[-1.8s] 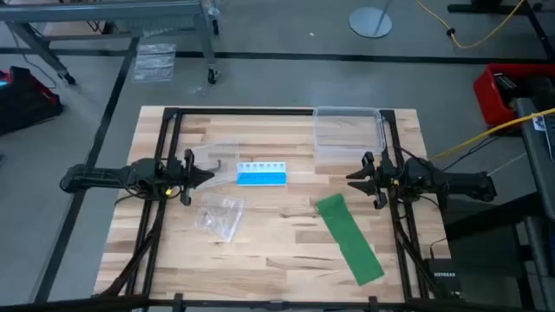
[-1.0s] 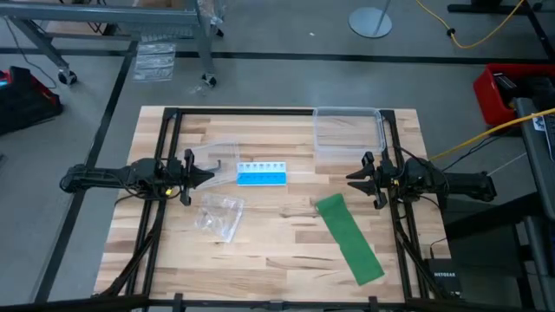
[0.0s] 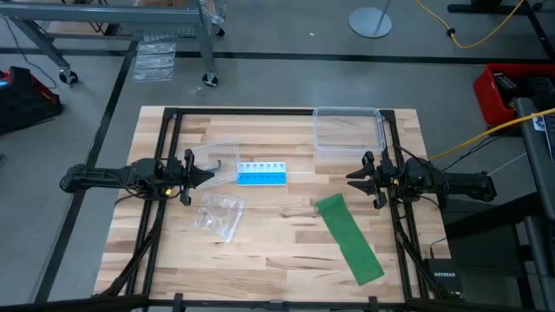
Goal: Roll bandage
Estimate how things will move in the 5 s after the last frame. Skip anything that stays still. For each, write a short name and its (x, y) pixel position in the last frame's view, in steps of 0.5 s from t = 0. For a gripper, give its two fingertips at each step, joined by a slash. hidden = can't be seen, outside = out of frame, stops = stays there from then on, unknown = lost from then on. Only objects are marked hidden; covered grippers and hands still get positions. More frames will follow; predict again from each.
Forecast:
green bandage: (349, 239) (349, 239) (349, 239) (349, 239) (349, 239) (349, 239) (349, 239) (347, 237) (332, 221) (304, 175) (310, 178)
robot's left gripper: (215, 176)/(215, 176) (215, 176)/(215, 176) (211, 171)/(211, 171) (221, 176)/(221, 176) (225, 174)/(225, 174) (227, 176)/(227, 176) stops
robot's right gripper: (347, 183)/(346, 177) (347, 183)/(346, 177) (344, 184)/(342, 173) (338, 196)/(336, 183) (335, 195)/(333, 182) (333, 201)/(330, 189) (337, 208)/(333, 196) (337, 207)/(335, 198) (321, 190)/(320, 186) (307, 153)/(307, 149) (320, 177)/(320, 173)

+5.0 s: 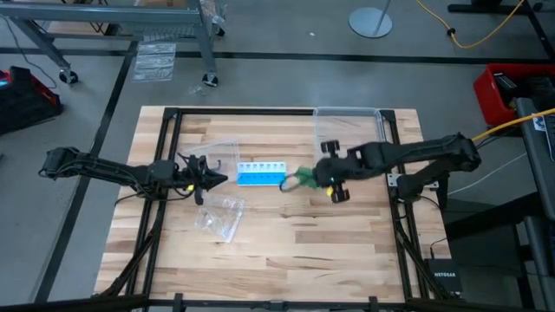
green bandage: (310, 178) (314, 198) (319, 213) (323, 219) (326, 223) (326, 223) (327, 223) (327, 224) stops
robot's left gripper: (228, 180)/(228, 180) (229, 180)/(229, 180) (229, 180)/(229, 180) (228, 183)/(228, 183) (228, 183)/(228, 183) (230, 187)/(230, 187) (250, 195)/(250, 195) (276, 203)/(276, 203) (307, 207)/(307, 207) (315, 205)/(315, 205) (309, 210)/(309, 210)
robot's right gripper: (320, 177)/(320, 173) (328, 216)/(327, 212) (343, 236)/(343, 232) (350, 247)/(349, 239) (358, 256)/(356, 245) (352, 252)/(351, 240) (355, 250)/(354, 239) (359, 250)/(358, 247) (359, 251)/(358, 248) (352, 252)/(351, 249) (351, 253)/(350, 250)

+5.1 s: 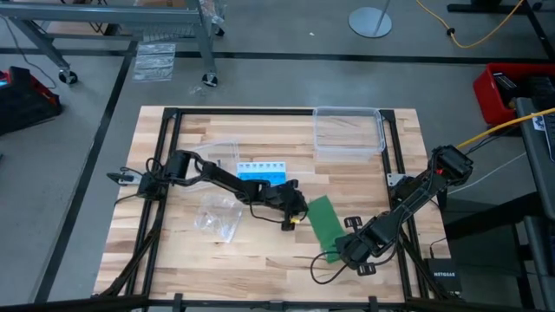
green bandage: (328, 229) (324, 227) (322, 225) (325, 218) (327, 214) (328, 215) (329, 217) (333, 218) stops
robot's left gripper: (308, 210)/(308, 210) (303, 200)/(304, 200) (298, 191)/(298, 191) (295, 190)/(295, 190) (296, 196)/(296, 196) (299, 198)/(299, 198) (300, 194)/(301, 201) (315, 204)/(315, 213) (323, 212)/(322, 221) (332, 203)/(331, 211) (323, 202)/(323, 210)
robot's right gripper: (351, 253)/(350, 250) (353, 256)/(353, 252) (347, 256)/(346, 253) (355, 247)/(354, 244) (359, 236)/(359, 233) (359, 241)/(358, 237) (361, 243)/(360, 240) (358, 246)/(357, 243) (352, 244)/(351, 241) stops

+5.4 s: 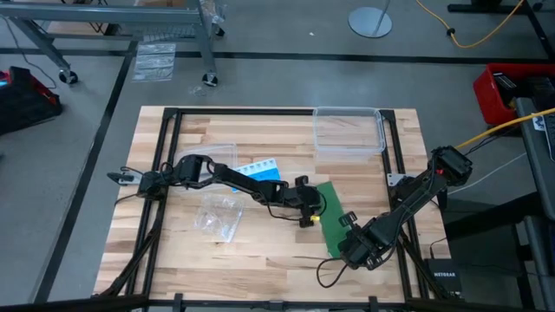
green bandage: (333, 219) (333, 218) (332, 218) (332, 218) (329, 212) (325, 207) stops
robot's left gripper: (318, 196)/(319, 204) (315, 194)/(317, 199) (315, 195)/(317, 199) (315, 194)/(316, 199) (312, 188)/(314, 192) (306, 182)/(308, 186) stops
robot's right gripper: (353, 245)/(351, 242) (353, 249)/(351, 244) (357, 255)/(353, 245) (352, 259)/(348, 249) (351, 257)/(347, 247) (343, 249)/(340, 239) (342, 246)/(339, 237) (340, 242)/(339, 239) (335, 235)/(335, 234) (330, 223)/(330, 223) (332, 210)/(332, 210)

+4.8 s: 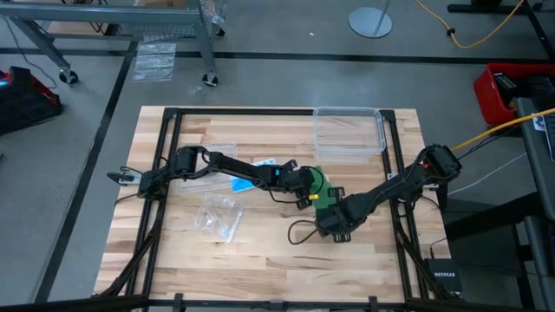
green bandage: (324, 204) (324, 202) (324, 202) (325, 202) (325, 202) (325, 202) (324, 200) (324, 199) (322, 195) (318, 189) (317, 186)
robot's left gripper: (306, 185)/(308, 190) (305, 185)/(306, 189) (302, 181)/(304, 186) (302, 181)/(304, 185) (302, 181)/(304, 185) (302, 181)/(304, 185) (301, 178)/(303, 182) (301, 177)/(302, 182) (300, 179)/(301, 183) (294, 178)/(296, 183) (293, 178)/(294, 183)
robot's right gripper: (332, 214)/(332, 213) (332, 210)/(332, 210) (332, 207)/(331, 207) (343, 227)/(343, 227) (338, 228)/(338, 228) (335, 225)/(335, 225) (336, 227)/(336, 227) (333, 222)/(333, 222) (329, 215)/(329, 215) (326, 207)/(327, 207) (325, 198)/(325, 198)

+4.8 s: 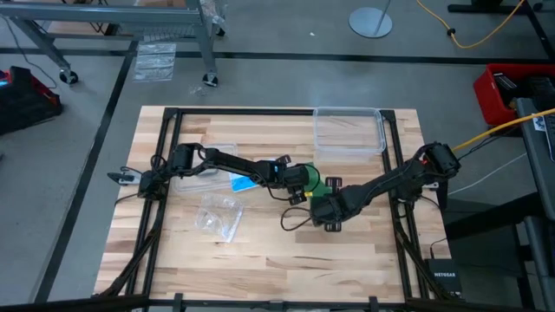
green bandage: (317, 187) (316, 185) (317, 186) (319, 188) (319, 187) (315, 184) (311, 180) (309, 178) (306, 177) stops
robot's left gripper: (294, 178)/(296, 183) (292, 178)/(293, 182) (293, 178)/(294, 184) (300, 179)/(303, 186) (300, 179)/(303, 185) (294, 179)/(296, 186) (290, 179)/(292, 186) (283, 174)/(285, 181) (283, 175)/(285, 181) (283, 174)/(285, 181) (283, 170)/(285, 176)
robot's right gripper: (325, 201)/(325, 201) (327, 201)/(327, 201) (336, 209)/(336, 208) (340, 214)/(340, 214) (340, 215)/(340, 215) (330, 208)/(330, 208) (323, 196)/(323, 195) (327, 199)/(327, 199) (316, 192)/(316, 192) (313, 181)/(313, 181) (318, 177)/(318, 177)

